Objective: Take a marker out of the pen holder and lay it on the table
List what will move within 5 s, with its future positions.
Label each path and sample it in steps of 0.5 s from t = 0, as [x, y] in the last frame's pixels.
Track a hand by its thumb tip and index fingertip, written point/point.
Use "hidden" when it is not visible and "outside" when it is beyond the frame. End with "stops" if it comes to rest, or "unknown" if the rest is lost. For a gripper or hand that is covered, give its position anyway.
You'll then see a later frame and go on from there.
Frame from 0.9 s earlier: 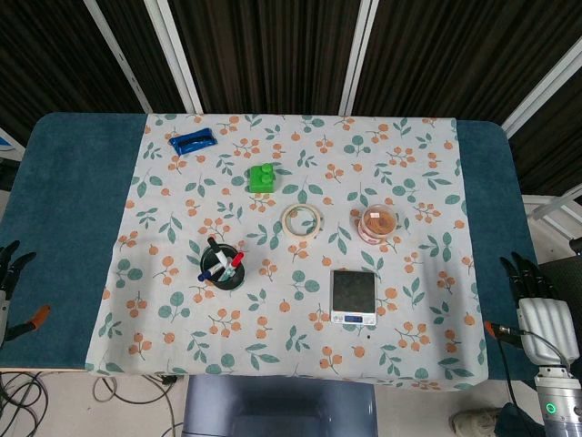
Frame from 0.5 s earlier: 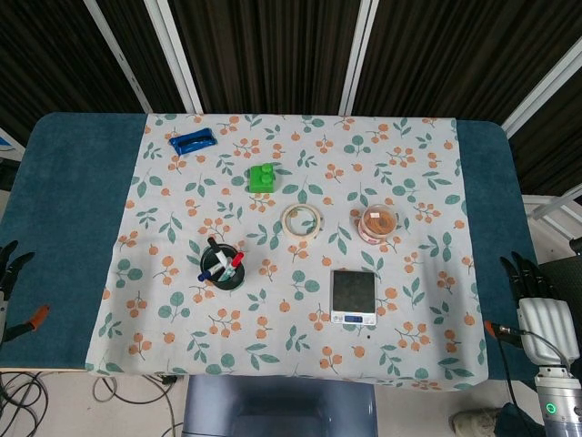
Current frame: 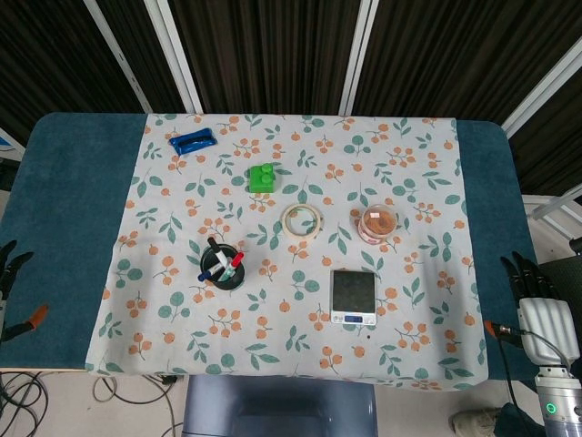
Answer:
left robot hand: [46, 307]/[34, 253] [50, 297]/[43, 245] [92, 279]/[98, 231] [153, 260]/[164, 225] [190, 251]/[200, 226] [206, 251]/[214, 229] [214, 253]/[220, 235] [216, 256]/[221, 244] stops

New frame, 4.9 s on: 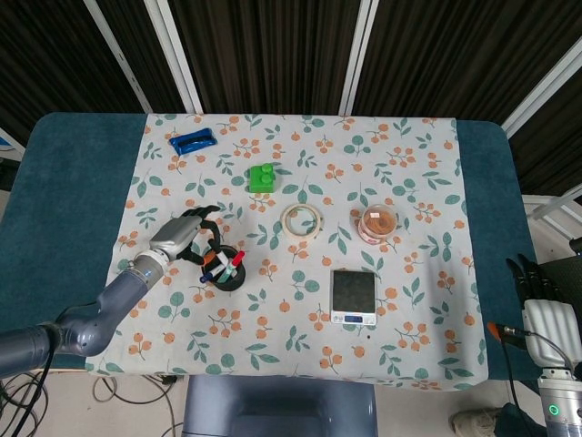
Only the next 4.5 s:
white marker with black cap: [222, 257] [223, 259] [198, 253] [179, 253] [176, 273] [185, 280] [197, 270] stops
left robot hand: [216, 253]/[217, 246] [217, 254]/[220, 247] [189, 248]/[192, 240] [167, 249]/[171, 241] [167, 268]/[171, 260] [177, 274]/[181, 267] [186, 268]/[195, 242] [132, 271]/[138, 232] [81, 290]/[82, 242] [68, 311]/[65, 263]

